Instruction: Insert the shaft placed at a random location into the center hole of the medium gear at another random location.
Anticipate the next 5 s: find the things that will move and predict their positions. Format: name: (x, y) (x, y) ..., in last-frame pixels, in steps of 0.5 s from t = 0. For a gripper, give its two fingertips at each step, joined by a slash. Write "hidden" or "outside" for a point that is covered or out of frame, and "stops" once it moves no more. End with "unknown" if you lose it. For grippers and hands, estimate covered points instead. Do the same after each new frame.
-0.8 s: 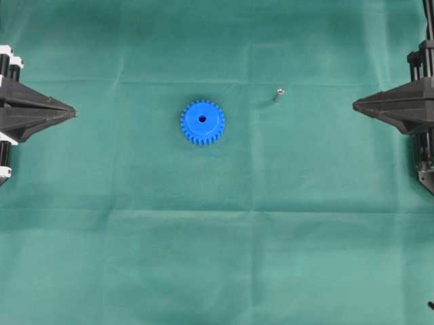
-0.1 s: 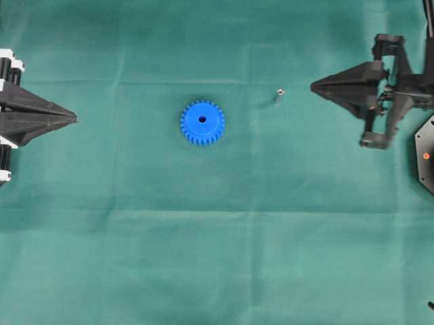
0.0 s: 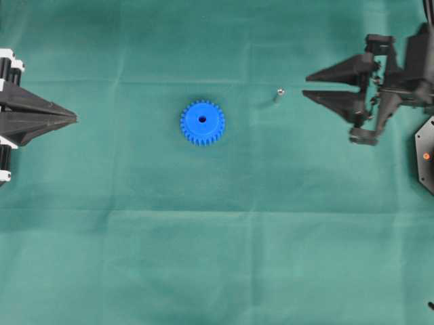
small metal shaft: (279, 95) (279, 95) (279, 95) (279, 94) (279, 90) (280, 83) (278, 80) (246, 92) (212, 104) (202, 111) (202, 115)
robot's right gripper: (300, 95)/(304, 74) (274, 101)/(284, 67) (270, 103)/(281, 70) (275, 91)/(277, 85) (275, 90)/(276, 85) (275, 75)/(277, 69) (275, 77)/(277, 71) (243, 90)/(245, 84) (199, 104)/(200, 97) (193, 106)/(194, 100) (195, 113)/(196, 106)

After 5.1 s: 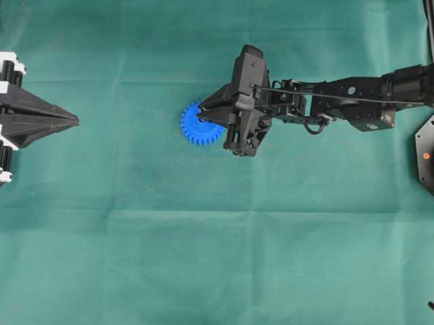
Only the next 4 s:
robot's right gripper: (195, 113)/(197, 107) (196, 114)/(197, 108) (195, 116)/(196, 110) (195, 117)/(197, 111) (194, 123)/(198, 103) (192, 129)/(199, 97) (197, 124)/(204, 90) (227, 125)/(233, 90) (253, 127)/(258, 91)

